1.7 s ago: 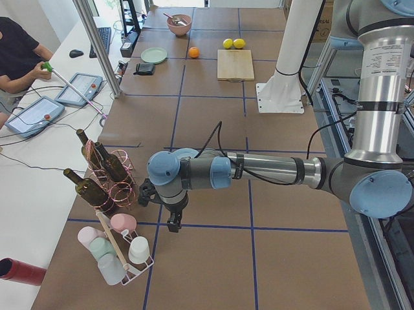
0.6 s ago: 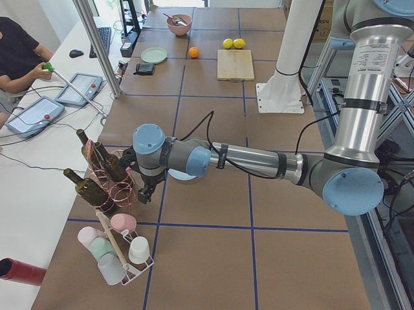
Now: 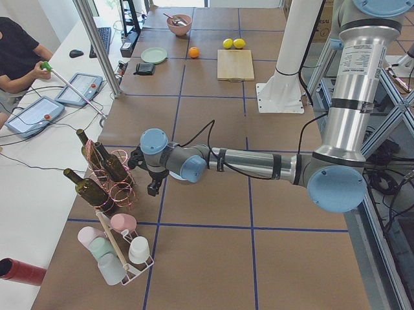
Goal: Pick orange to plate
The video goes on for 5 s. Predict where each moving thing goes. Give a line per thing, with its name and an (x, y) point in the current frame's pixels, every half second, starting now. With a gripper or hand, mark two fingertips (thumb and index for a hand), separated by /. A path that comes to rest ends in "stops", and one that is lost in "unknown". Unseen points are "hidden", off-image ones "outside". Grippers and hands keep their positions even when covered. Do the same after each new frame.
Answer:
light blue plate: (185, 164) (185, 164) (185, 164) (185, 164) (185, 164) (185, 163) (185, 157) (185, 150) (179, 127) (176, 106) (183, 100)
person's hand: (44, 62)/(50, 71) (45, 62)/(51, 72) (46, 63)/(52, 72) (46, 63)/(52, 72) (46, 63)/(52, 72) (46, 63)/(52, 72) (46, 63)/(52, 72) (46, 63)/(52, 72) (46, 63)/(51, 72) (42, 61)/(48, 70) (27, 52)/(32, 59)
robot's left gripper: (155, 194)/(165, 176) (170, 189)/(176, 171) (181, 186)/(184, 169) (184, 186)/(186, 170) (184, 186)/(186, 171) (184, 184)/(185, 174) (184, 178)/(184, 178) (183, 167)/(183, 166) (171, 144)/(171, 144) (179, 117)/(179, 117) (192, 106)/(192, 106)
robot's right gripper: outside outside outside outside outside outside outside outside outside (190, 12)/(191, 8) (189, 25)/(191, 21)

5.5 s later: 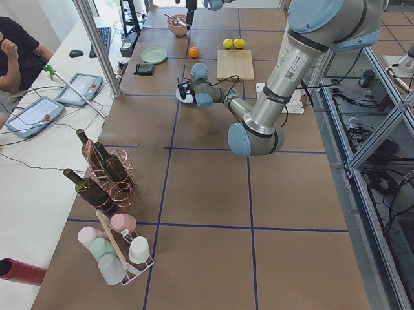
orange: (194, 52) (194, 52) (194, 52) (194, 52) (194, 52) (194, 52) (194, 52) (193, 52) (191, 52) (190, 52) (190, 67)
reacher stick with green handle: (77, 93) (77, 94) (76, 94) (72, 95) (67, 96) (64, 96) stops
person's hand: (10, 42)/(16, 46) (35, 57)/(40, 64) (47, 65)/(52, 74) (31, 56)/(34, 63) (15, 47)/(15, 52) (1, 39)/(1, 43) (1, 39)/(1, 43) (2, 39)/(3, 43) (3, 39)/(6, 44) (4, 39)/(9, 44) (6, 39)/(11, 44)
robot's left gripper: (195, 102)/(194, 101) (193, 105)/(190, 96) (185, 106)/(182, 92) (182, 108)/(180, 95) (182, 109)/(181, 95) (183, 110)/(181, 96) (183, 110)/(181, 96) (183, 110)/(181, 96) (181, 109)/(181, 95) (174, 120)/(177, 106) (170, 133)/(174, 119)
robot's right gripper: (188, 29)/(191, 25) (190, 34)/(192, 29) (193, 43)/(195, 37) (196, 48)/(196, 42) (196, 51)/(196, 44) (193, 54)/(193, 46) (193, 54)/(193, 47) (193, 55)/(194, 48) (191, 53)/(191, 47) (188, 52)/(189, 47) (188, 70)/(189, 66)

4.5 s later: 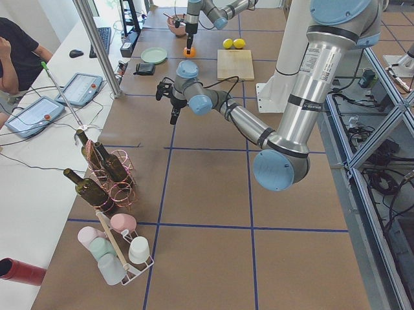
orange: (190, 52) (190, 68) hidden hidden hidden (189, 93) stops
person's hand: (5, 39)/(9, 44) (6, 39)/(11, 44) (6, 40)/(11, 45) (13, 45)/(19, 51) (30, 57)/(36, 65) (43, 67)/(51, 76) (44, 66)/(52, 74) stops
robot's left gripper: (173, 121)/(177, 107) (170, 134)/(174, 119) (168, 147)/(172, 132) (159, 160)/(166, 145) (154, 169)/(162, 154) (147, 189)/(159, 174) (159, 211)/(170, 191) (181, 219)/(188, 197) stops
robot's right gripper: (188, 52)/(189, 48) (188, 71)/(189, 67) (185, 86)/(186, 80) (188, 94)/(189, 88) (189, 94)/(190, 85) (185, 71)/(186, 62) (185, 36)/(184, 29) (188, 17)/(186, 11) (194, 6)/(191, 1) outside (202, 1)/outside

